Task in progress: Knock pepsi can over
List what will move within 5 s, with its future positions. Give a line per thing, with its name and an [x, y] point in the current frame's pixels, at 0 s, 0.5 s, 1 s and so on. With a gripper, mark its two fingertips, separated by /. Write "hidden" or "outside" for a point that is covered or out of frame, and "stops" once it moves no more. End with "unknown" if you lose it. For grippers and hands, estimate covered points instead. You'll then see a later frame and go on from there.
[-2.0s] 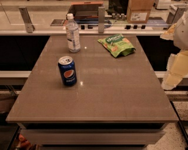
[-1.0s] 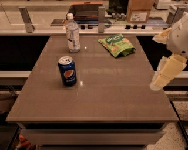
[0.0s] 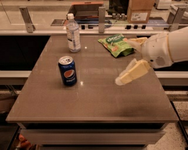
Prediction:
robot gripper: [118, 82]/[127, 41] [105, 82]/[117, 43] [93, 83]/[106, 46] [86, 82]/[100, 46] [80, 81]/[94, 46] [72, 82]/[88, 47] [65, 86]/[82, 51] [60, 86]/[79, 51] [58, 83]/[79, 50] [58, 83]/[79, 51] [59, 83]/[79, 53]

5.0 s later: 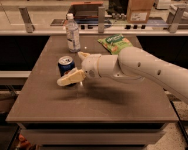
blue pepsi can: [68, 71] [68, 71] [68, 70] [68, 70] [68, 69] [67, 69] [67, 68] [68, 66] [70, 67] [73, 68] [76, 68]
robot gripper: [59, 83]/[79, 53] [60, 80]/[76, 56] [61, 76]/[73, 59] [62, 74]/[70, 61] [62, 73]/[69, 61] [61, 73]/[68, 61] [61, 71]/[68, 60] [63, 70]/[69, 59] [65, 71]/[71, 60] [67, 73]/[73, 62] [70, 73]/[75, 63]

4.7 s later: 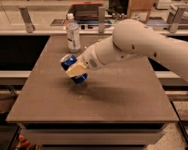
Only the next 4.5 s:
blue pepsi can: [74, 69] [77, 68] [79, 68] [79, 70] [78, 72] [76, 73] [73, 74] stops
robot gripper: [68, 74]/[73, 63] [71, 73]/[76, 63] [73, 73]/[78, 63] [74, 76]/[78, 66] [73, 78]/[77, 68] [70, 79]/[74, 69] [68, 80]/[72, 70] [68, 80]/[72, 70] [67, 83]/[72, 67] [65, 87]/[73, 62]

